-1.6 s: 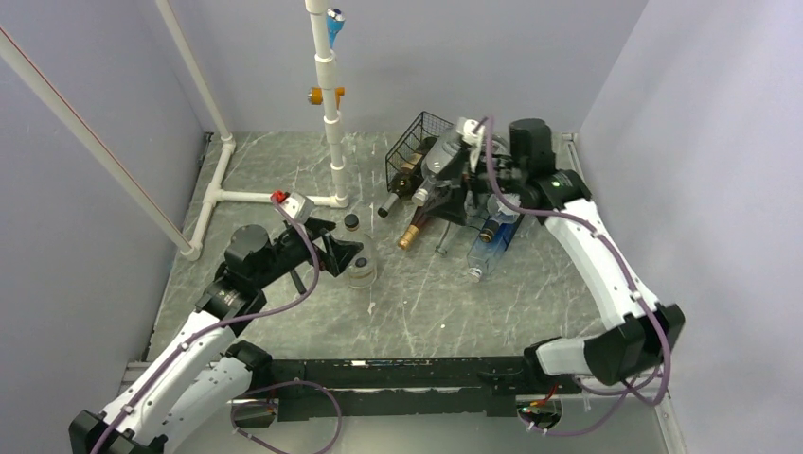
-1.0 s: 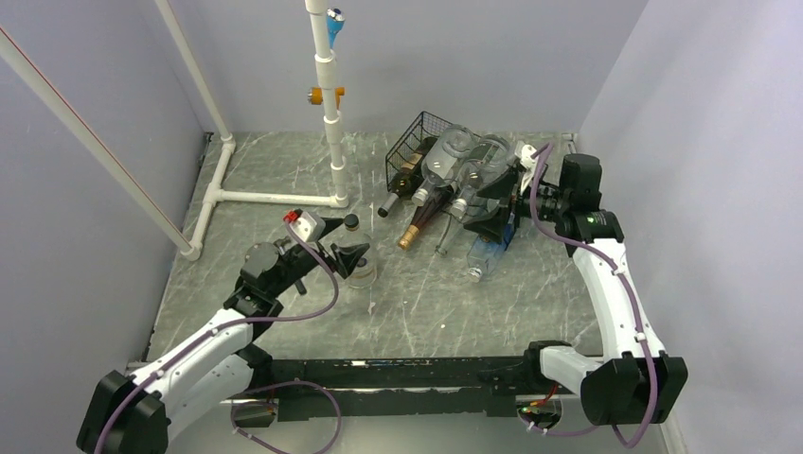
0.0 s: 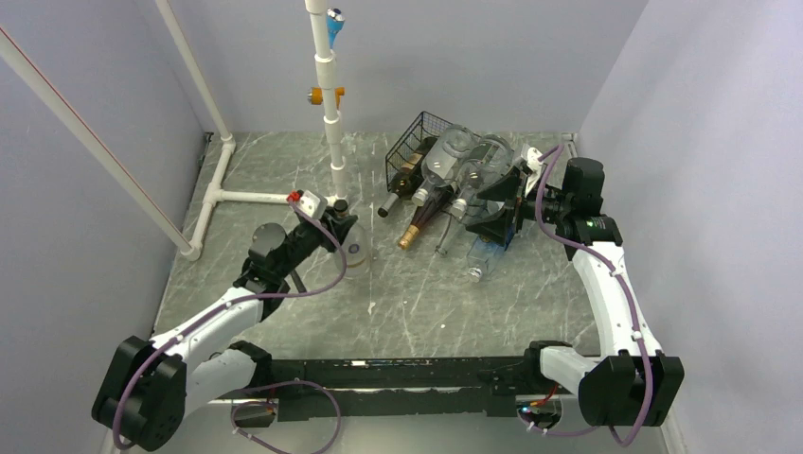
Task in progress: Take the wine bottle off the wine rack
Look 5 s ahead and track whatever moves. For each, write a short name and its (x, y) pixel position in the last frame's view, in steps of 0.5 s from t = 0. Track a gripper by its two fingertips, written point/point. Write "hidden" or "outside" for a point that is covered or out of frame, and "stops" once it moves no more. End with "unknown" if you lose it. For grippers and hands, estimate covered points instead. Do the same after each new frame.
clear bottle with black cap: (350, 240) (313, 225) (280, 213) (261, 211) (242, 210) (226, 208) stops
robot's left gripper: (346, 208)/(355, 214) (304, 179)/(315, 182) (261, 171)/(273, 173) (226, 165)/(238, 164) (208, 168)/(220, 166) (179, 153)/(219, 146) (183, 170)/(222, 156) (228, 200)/(257, 188) (262, 220)/(286, 210) (312, 231)/(338, 237) (341, 234)/(368, 249)
robot's right gripper: (467, 225)/(477, 195) (467, 226)/(477, 195) (467, 226)/(477, 195) (467, 227)/(477, 195) (466, 229)/(477, 199) (466, 229)/(477, 199) (468, 231)/(479, 198) (474, 230)/(487, 196) (474, 230)/(486, 197) (479, 227)/(492, 195) (486, 224)/(502, 193)

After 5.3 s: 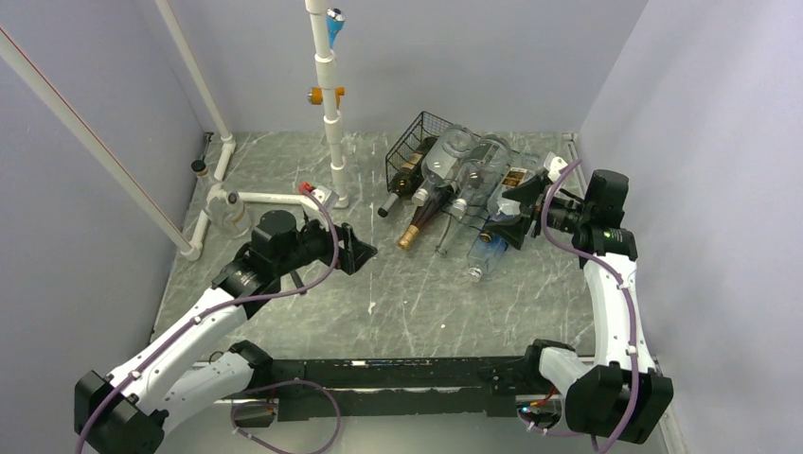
robot's left gripper: (349, 234)/(376, 249) (361, 239)/(388, 253) (379, 210)/(408, 221) (393, 184)/(421, 188) (403, 183)/(429, 188) (417, 182)/(440, 188) (422, 187)/(442, 193) (427, 188)/(444, 193) (430, 191)/(440, 194) (427, 190)/(437, 192) (421, 190)/(432, 192)

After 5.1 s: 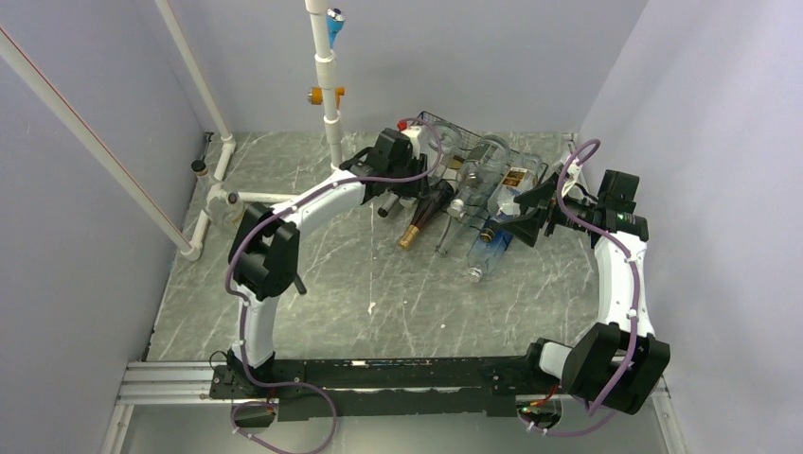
wide clear bottle with silver cap: (434, 154) (424, 152) (418, 151) (410, 159) (396, 180) (384, 204) (377, 222) (376, 236) (374, 251) (372, 265) (374, 281)
robot's left gripper: (419, 189)/(429, 191) (411, 191)/(422, 193) (407, 189)/(417, 190) (395, 200)/(406, 202) (380, 221)/(390, 224) (367, 247)/(377, 250) (359, 264)/(369, 267) (357, 276)/(366, 279) (351, 294)/(361, 296) (349, 305)/(359, 306) (350, 319)/(360, 318)
robot's right gripper: (500, 223)/(514, 199) (500, 223)/(515, 199) (500, 223)/(515, 198) (500, 223)/(515, 198) (501, 226)/(516, 199) (503, 233)/(518, 202) (502, 240)/(515, 205) (487, 246)/(492, 207) (467, 250)/(465, 207) (439, 261)/(429, 218) (415, 282)/(402, 242)

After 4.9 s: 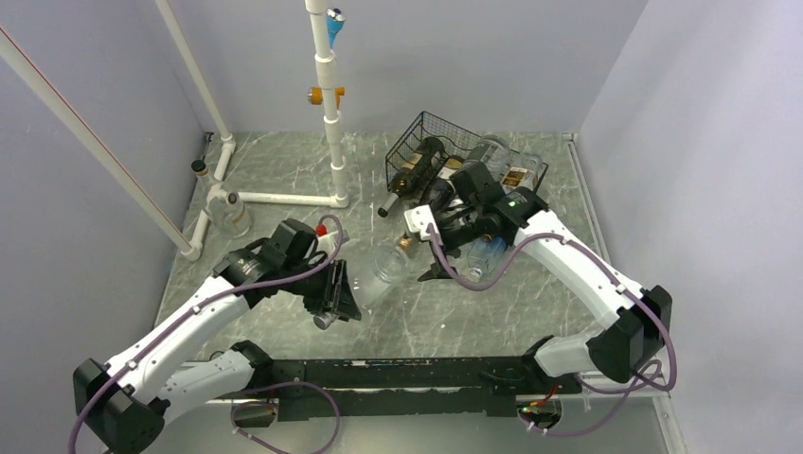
wide clear bottle with silver cap: (374, 278) (374, 298) (374, 301) (374, 302) (374, 302) (375, 300) (380, 293) (386, 287) stops
robot's left gripper: (351, 317)/(360, 316) (350, 331)/(360, 329) (352, 331)/(363, 328) (354, 332)/(365, 329) (354, 331)/(366, 328) (353, 328)/(372, 322) (362, 314)/(384, 308) (362, 308)/(386, 302) (363, 291)/(385, 298) (356, 271)/(376, 292) (353, 257)/(373, 284)
robot's right gripper: (418, 280)/(405, 239) (407, 307)/(391, 269) (399, 313)/(384, 277) (398, 313)/(384, 280) (397, 312)/(384, 279) (398, 311)/(386, 278) (401, 308)/(391, 275) (404, 305)/(394, 272) (409, 308)/(399, 275) (413, 303)/(404, 270) (419, 298)/(408, 264)

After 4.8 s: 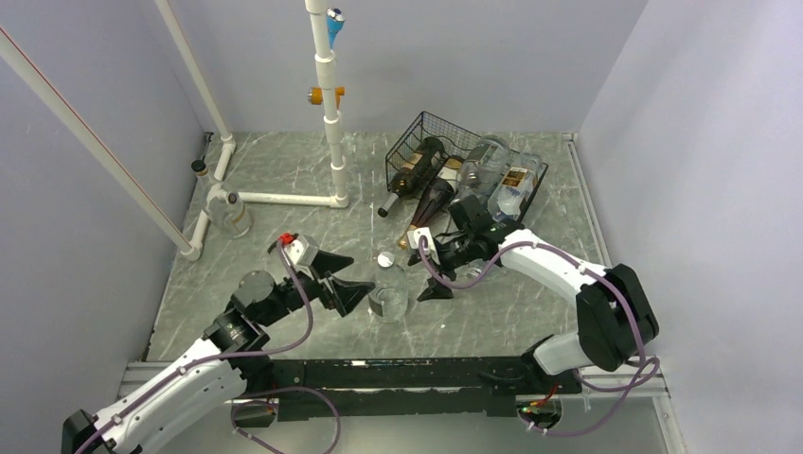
wide clear bottle with silver cap: (390, 291) (390, 291) (390, 291) (390, 291) (390, 291) (390, 291) (390, 290) (386, 286) (367, 274) (344, 259) (316, 231)
robot's left gripper: (353, 259)/(374, 283) (362, 258)/(378, 293) (370, 255)/(385, 290) (377, 251)/(392, 287) (386, 249)/(401, 285) (385, 249)/(400, 279) (392, 261)/(397, 269) (386, 255)/(392, 266) (367, 241)/(375, 251) (340, 225)/(349, 233) (312, 196)/(323, 201)
robot's right gripper: (417, 299)/(408, 266) (425, 296)/(413, 260) (448, 280)/(439, 241) (474, 257)/(478, 217) (485, 252)/(494, 215) stops

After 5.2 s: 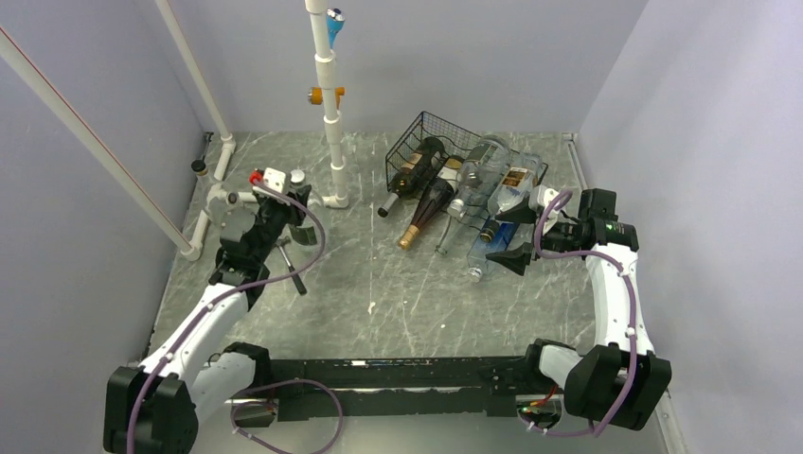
wide clear bottle with silver cap: (301, 216) (286, 203) (276, 199) (268, 197) (265, 201) stops
robot's left gripper: (296, 181)/(308, 184) (273, 161)/(285, 163) (264, 162)/(276, 163) (256, 161)/(268, 162) (255, 170)/(267, 171) (251, 171)/(265, 173) (225, 155)/(266, 156) (233, 163)/(270, 161) (259, 188)/(287, 180) (284, 199)/(304, 190) (326, 207)/(345, 202)

